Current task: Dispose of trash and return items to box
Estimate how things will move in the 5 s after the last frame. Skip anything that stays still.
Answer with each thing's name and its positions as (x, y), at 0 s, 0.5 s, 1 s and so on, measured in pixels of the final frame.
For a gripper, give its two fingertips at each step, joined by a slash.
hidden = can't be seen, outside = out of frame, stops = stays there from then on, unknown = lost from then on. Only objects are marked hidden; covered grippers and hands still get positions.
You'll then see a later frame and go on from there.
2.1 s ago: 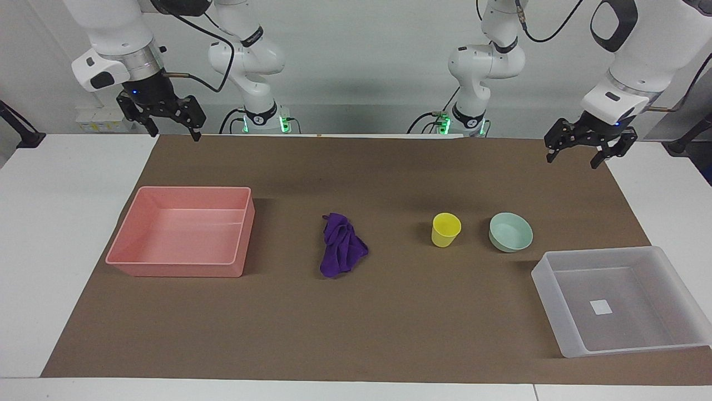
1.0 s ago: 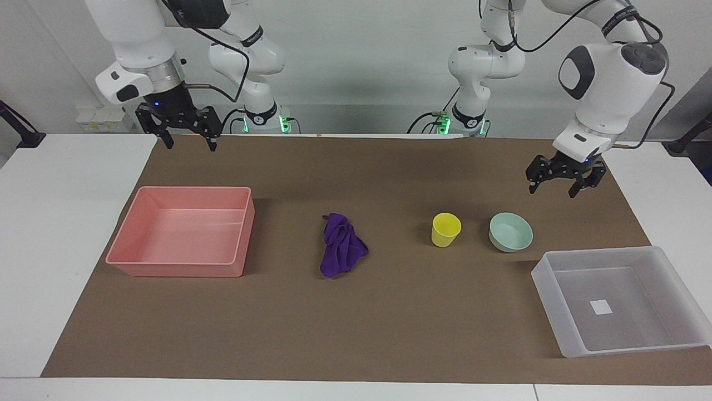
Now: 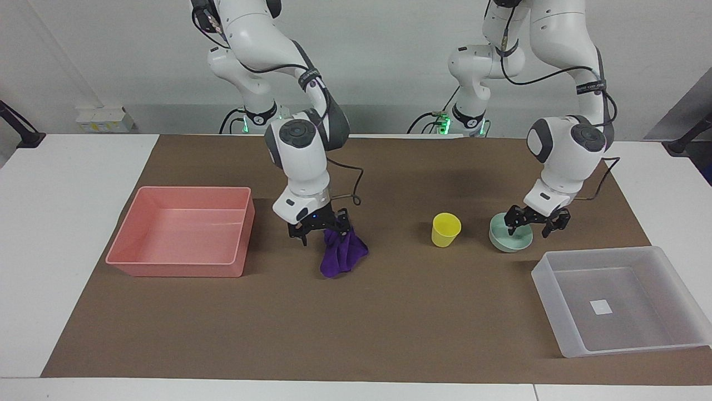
purple cloth: (343, 246) (343, 248) (343, 252) (323, 233) (273, 208) (214, 183) (167, 191) (181, 215) (194, 229) (199, 235) (199, 235)
pale green bowl: (511, 232) (511, 232) (509, 237) (536, 234) (567, 254) (598, 286) (610, 307) (603, 316) stops
robot's left gripper: (512, 235)/(544, 237) (513, 239)/(538, 240) (529, 241)/(530, 241) (560, 231)/(561, 231) (599, 244)/(600, 244) (625, 282)/(626, 282) (635, 305)/(636, 305) (624, 310)/(627, 310) (611, 302)/(642, 300) (555, 252)/(592, 253) (475, 236)/(509, 238)
robot's right gripper: (306, 244)/(339, 240) (324, 257)/(354, 252) (336, 255)/(346, 254) (326, 231)/(328, 231) (274, 202)/(276, 202) (213, 178)/(215, 178) (159, 189)/(162, 189) (176, 219)/(178, 219) (191, 237)/(193, 237) (183, 236)/(205, 239) (199, 213)/(233, 217)

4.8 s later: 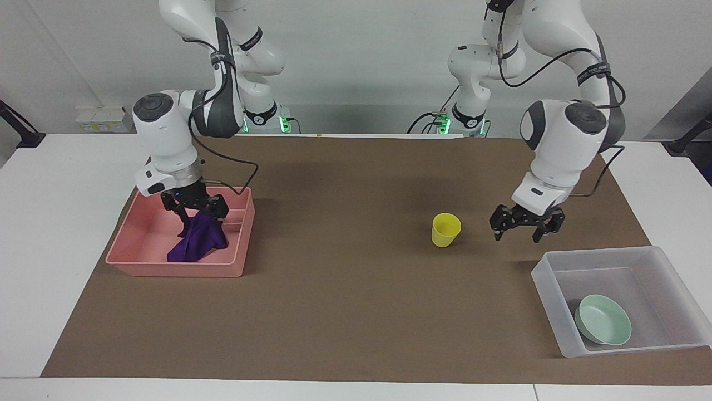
yellow cup: (446, 229) (446, 229) (449, 232) (465, 235) (524, 250) (595, 274) (618, 307) (613, 316) stops
robot's left gripper: (502, 239)/(537, 241) (455, 233)/(486, 236) (458, 236)/(469, 237) (474, 232)/(475, 232) (540, 246)/(541, 246) (621, 265)/(622, 265) (638, 299)/(638, 298) (630, 309)/(632, 308) (629, 308)/(650, 297) (597, 265)/(637, 263) (544, 208)/(586, 211)
robot's right gripper: (184, 223)/(217, 227) (192, 182)/(227, 188) (168, 140)/(206, 147) (138, 134)/(176, 139) (148, 136)/(187, 140) (155, 137)/(194, 141) stops

